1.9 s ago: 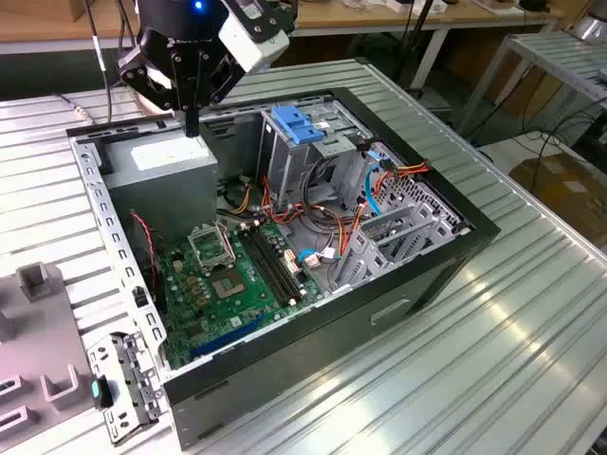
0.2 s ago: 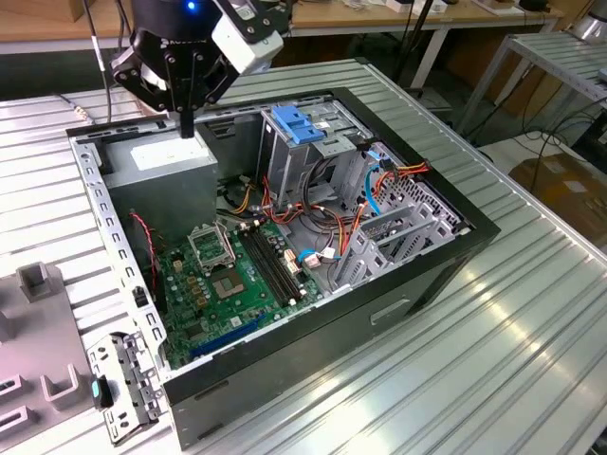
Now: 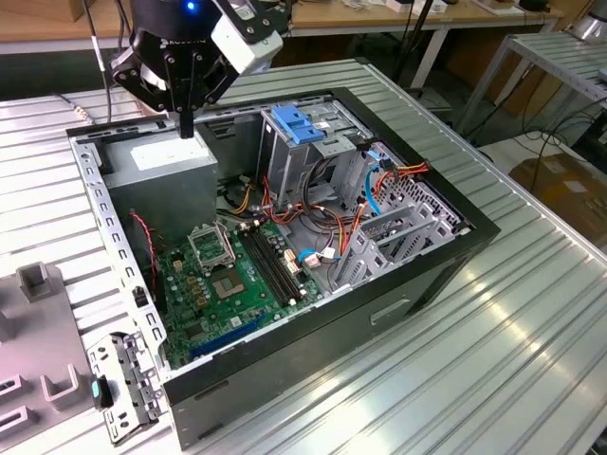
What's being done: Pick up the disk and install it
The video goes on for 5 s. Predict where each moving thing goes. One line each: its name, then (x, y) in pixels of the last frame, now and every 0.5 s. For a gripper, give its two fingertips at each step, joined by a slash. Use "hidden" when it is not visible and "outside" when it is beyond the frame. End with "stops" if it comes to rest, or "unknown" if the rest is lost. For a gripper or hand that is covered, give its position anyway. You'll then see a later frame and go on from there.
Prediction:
gripper: (188, 136)/(187, 136) (187, 136)/(186, 137) (185, 137)/(185, 137) (185, 137)/(184, 137) (184, 137)/(183, 137) (182, 138)/(182, 138) (181, 138)/(180, 138) (179, 139)/(178, 139) stops

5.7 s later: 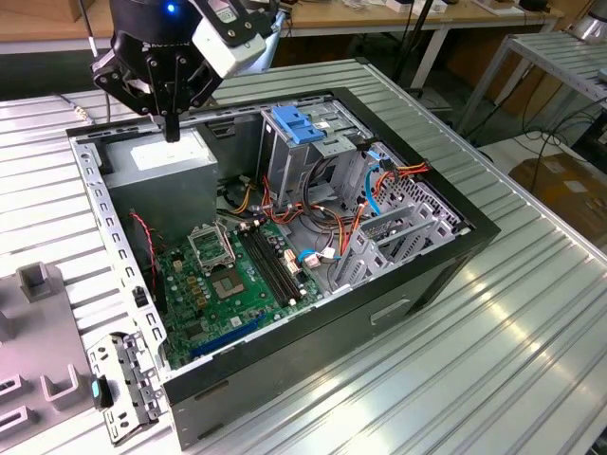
gripper: (174, 140)/(173, 140) (170, 141)/(169, 141) (164, 142)/(164, 142) (159, 143)/(158, 143) (154, 144)/(154, 144) (149, 145)/(149, 145) (143, 147)/(142, 147) (131, 149)/(131, 149) (122, 151)/(121, 151) (111, 153)/(111, 153) (104, 154)/(103, 154)

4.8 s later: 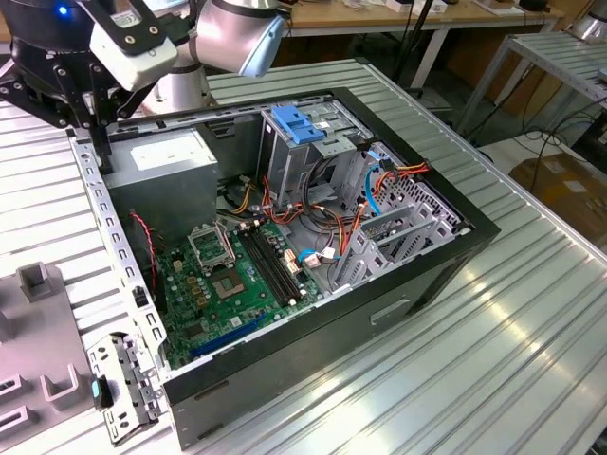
gripper: (106, 154)/(106, 154) (99, 155)/(98, 155) (92, 157)/(91, 157) (84, 158)/(83, 159) (75, 161)/(74, 161) (62, 164)/(61, 164) (53, 165)/(53, 166) (45, 167)/(44, 167) (35, 170)/(34, 170) (28, 171)/(28, 171) (21, 173)/(21, 173)

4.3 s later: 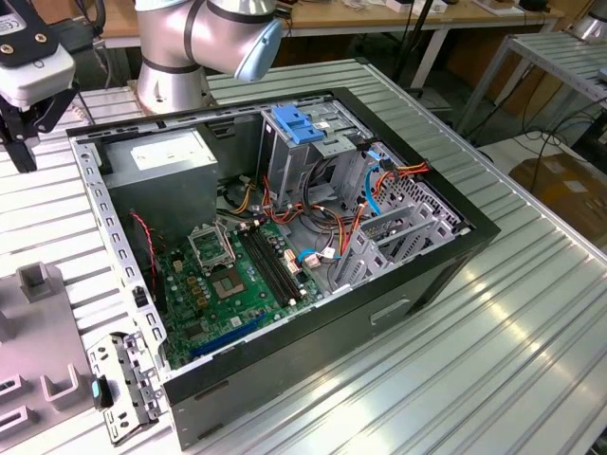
gripper: (31, 171)/(30, 171) (24, 172)/(23, 172) (17, 173)/(16, 174) (6, 176)/(5, 176) outside outside outside outside outside outside outside

